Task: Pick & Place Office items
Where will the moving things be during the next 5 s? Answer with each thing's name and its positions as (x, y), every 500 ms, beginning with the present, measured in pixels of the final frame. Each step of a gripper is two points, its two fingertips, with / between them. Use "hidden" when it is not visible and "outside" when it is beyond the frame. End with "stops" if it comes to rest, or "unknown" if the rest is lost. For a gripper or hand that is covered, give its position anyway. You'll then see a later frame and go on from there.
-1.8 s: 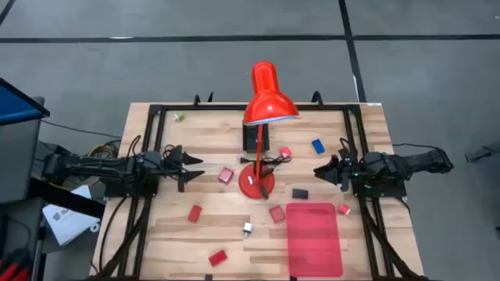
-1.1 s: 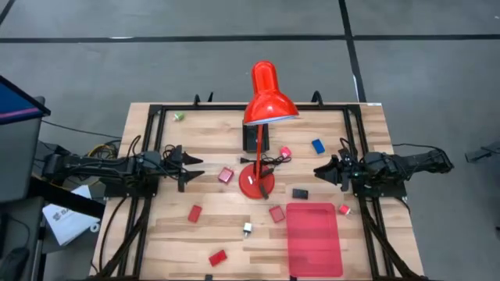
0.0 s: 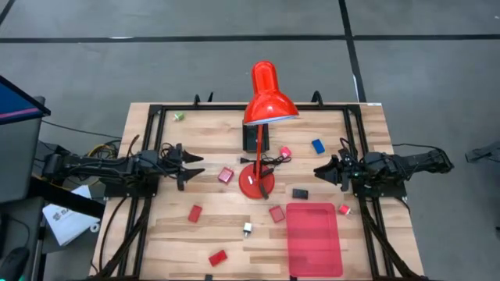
robot's left gripper: (204, 159)/(205, 169) (199, 143)/(198, 150) (196, 140)/(193, 142) (194, 133)/(193, 134) (188, 119)/(184, 123) (186, 95)/(196, 101) (193, 121)/(202, 124) (209, 109)/(217, 117) stops
robot's right gripper: (315, 174)/(314, 170) (315, 174)/(314, 170) (315, 167)/(314, 164) (328, 137)/(325, 136) (352, 118)/(346, 118) (342, 106)/(346, 105) (335, 135)/(345, 132) (323, 153)/(334, 148) (316, 147)/(325, 140) (309, 148)/(319, 141) (309, 146)/(318, 141)

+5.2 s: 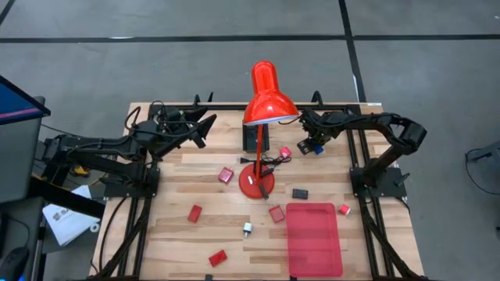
blue block: (317, 147) (305, 145) (272, 133) hidden hidden (255, 133) stops
robot's left gripper: (209, 107)/(216, 115) (206, 105)/(214, 111) (193, 98)/(203, 102) (196, 100)/(205, 104) (198, 103)/(208, 109) (199, 106)/(208, 111) (200, 111)/(210, 117) (202, 112)/(212, 120) stops
robot's right gripper: (310, 145)/(317, 141) (297, 142)/(302, 140) (265, 127)/(268, 127) (254, 121)/(259, 119) (253, 121)/(258, 119) (260, 116)/(267, 112) (288, 137)/(295, 128) (300, 178)/(307, 168) (299, 189)/(306, 179) (304, 191)/(310, 181) (303, 197)/(308, 186)

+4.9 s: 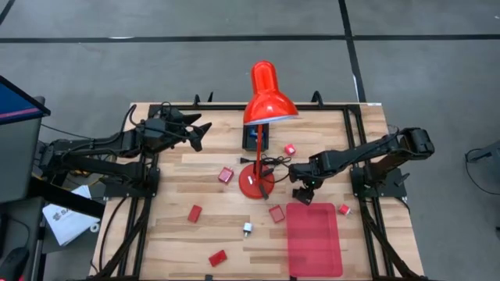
black block: (300, 194) (299, 194) (291, 170) (304, 185) (297, 179) (291, 167) (295, 172) (295, 171) (280, 163) (277, 130) hidden
robot's right gripper: (303, 195)/(309, 185) (307, 196)/(312, 186) (298, 173)/(306, 166) (297, 183)/(298, 171) (291, 176)/(295, 165) (291, 169)/(296, 159) (295, 175)/(299, 164) (294, 173)/(297, 166) (281, 167)/(282, 166) (268, 125)/(270, 124) (252, 132)/(253, 131)

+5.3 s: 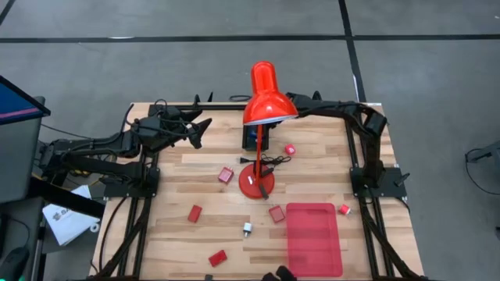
robot's left gripper: (203, 110)/(212, 118) (203, 110)/(212, 118) (203, 110)/(212, 118) (206, 117)/(214, 126) (206, 157)/(210, 168) (190, 200)/(195, 210) (189, 212)/(200, 218) (190, 215)/(203, 220) (190, 208)/(203, 213) (192, 207)/(203, 210) (195, 205)/(203, 207)
robot's right gripper: (256, 128)/(257, 127) (259, 129)/(261, 128) (258, 129)/(260, 127) (260, 123)/(265, 119) (275, 108)/(282, 104) (288, 108)/(295, 102) (308, 104)/(315, 99) (326, 104)/(333, 98) (336, 104)/(342, 98) (342, 103)/(348, 97) (342, 103)/(348, 97)

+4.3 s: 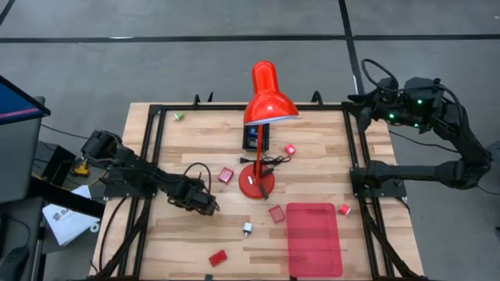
red block: hidden hidden hidden (216, 184) hidden hidden (252, 135) stops
robot's left gripper: (191, 207)/(204, 211) (194, 205)/(203, 208) (196, 204)/(203, 206) (211, 186)/(218, 187) (235, 140)/(240, 141) (253, 132)/(257, 133) (249, 129)/(254, 132) (241, 127)/(248, 135) (209, 166)/(214, 176) (196, 226)/(197, 239) (204, 251)/(206, 265)
robot's right gripper: (340, 103)/(346, 97) (342, 103)/(348, 97) (342, 102)/(348, 97) (342, 100)/(348, 95) (342, 99)/(349, 94) (346, 96)/(352, 92) (346, 95)/(353, 91) (347, 95)/(354, 91) (347, 95)/(354, 91) (350, 96)/(356, 92) (359, 99)/(364, 95)

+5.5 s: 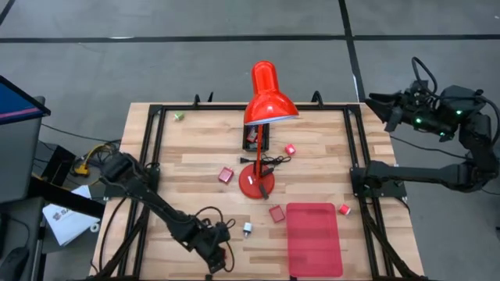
red block: (218, 258) hidden hidden (218, 260) (218, 261) hidden (215, 210) stops
robot's left gripper: (218, 244)/(222, 258) (220, 247)/(225, 260) (217, 251)/(223, 263) (218, 252)/(221, 258) (221, 240)/(225, 245) (219, 193)/(224, 196) (209, 200)/(215, 203) (209, 206)/(218, 212) (214, 205)/(221, 209) (219, 201)/(220, 202) (220, 190)/(226, 196)
robot's right gripper: (363, 100)/(367, 95) (379, 103)/(382, 97) (388, 103)/(390, 97) stops

